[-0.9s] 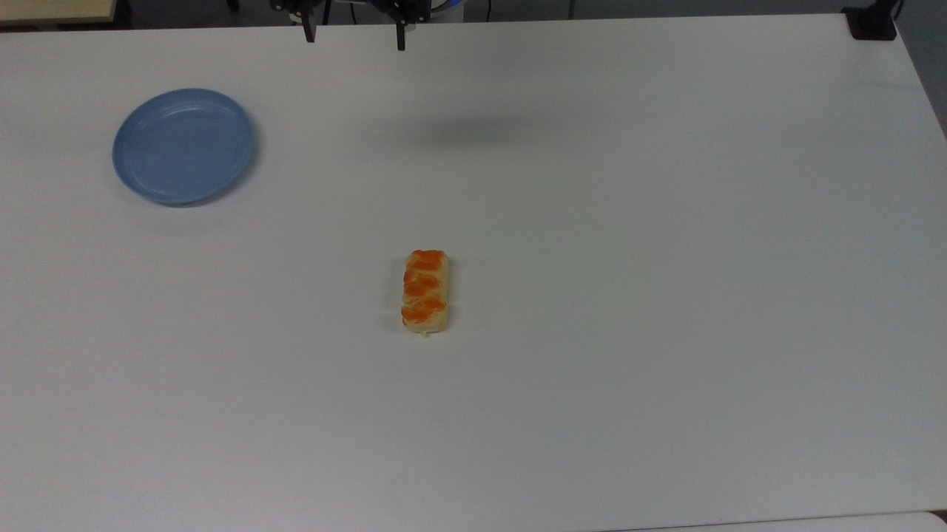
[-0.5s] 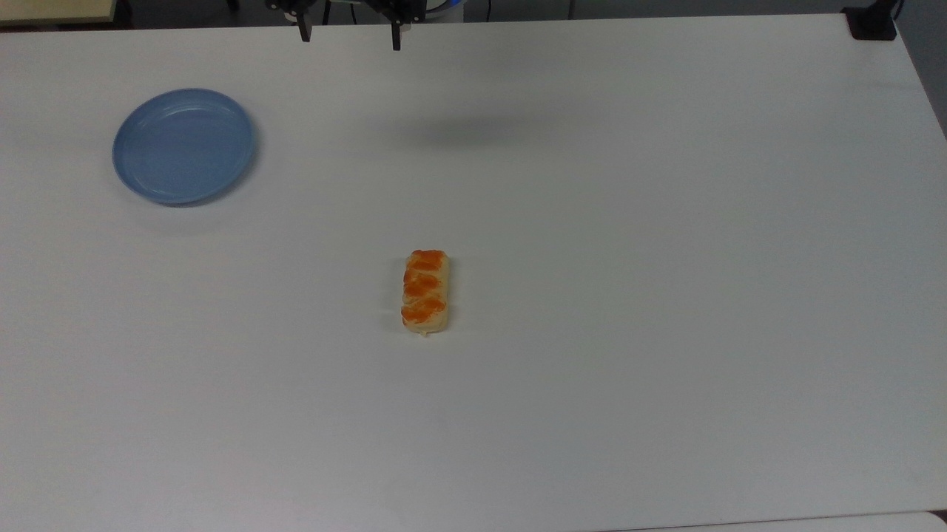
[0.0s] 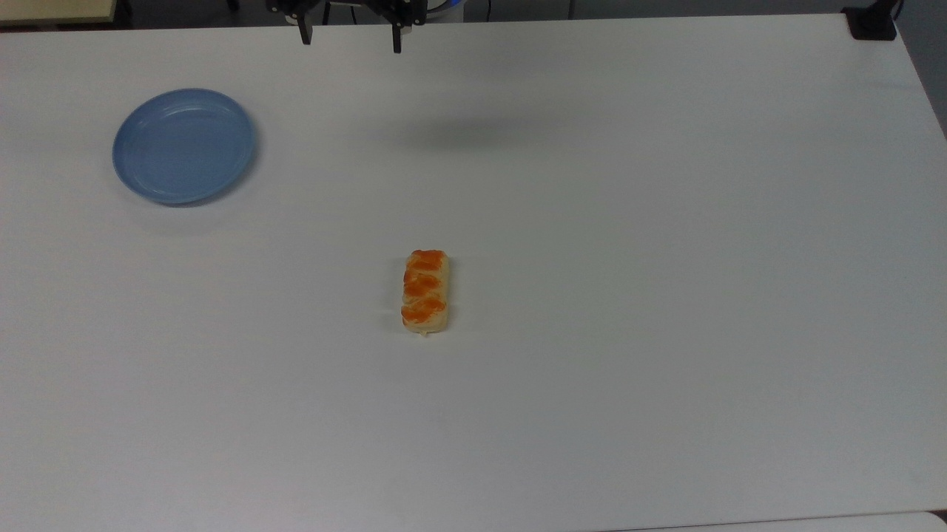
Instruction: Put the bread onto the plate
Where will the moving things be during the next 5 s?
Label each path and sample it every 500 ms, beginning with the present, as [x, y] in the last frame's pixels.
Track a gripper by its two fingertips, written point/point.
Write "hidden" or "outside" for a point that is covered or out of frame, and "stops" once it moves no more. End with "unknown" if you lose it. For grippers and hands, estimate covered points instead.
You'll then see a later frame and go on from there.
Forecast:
golden bread loaf: [426, 291] [426, 291] [426, 291] [426, 291] [429, 293] [412, 293] [306, 229] [188, 142] [161, 131] [175, 147] [175, 146]
gripper: [311, 40]/[393, 47] [343, 123]/[422, 126] [384, 227]/[456, 226] [400, 276]/[467, 274] [404, 293]/[458, 292] [404, 298]/[424, 298] [301, 237]/[322, 237] [184, 143]/[204, 141] [158, 136]/[180, 133] [143, 153]/[203, 144] [161, 132]/[233, 126]

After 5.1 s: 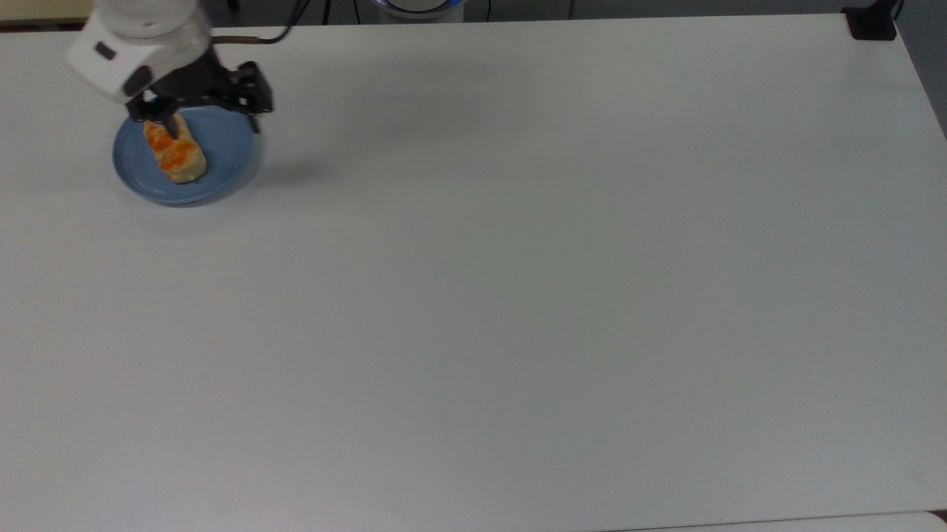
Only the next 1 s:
gripper: [177, 133]/[250, 128] [290, 105]/[371, 113] [298, 49]/[381, 59]

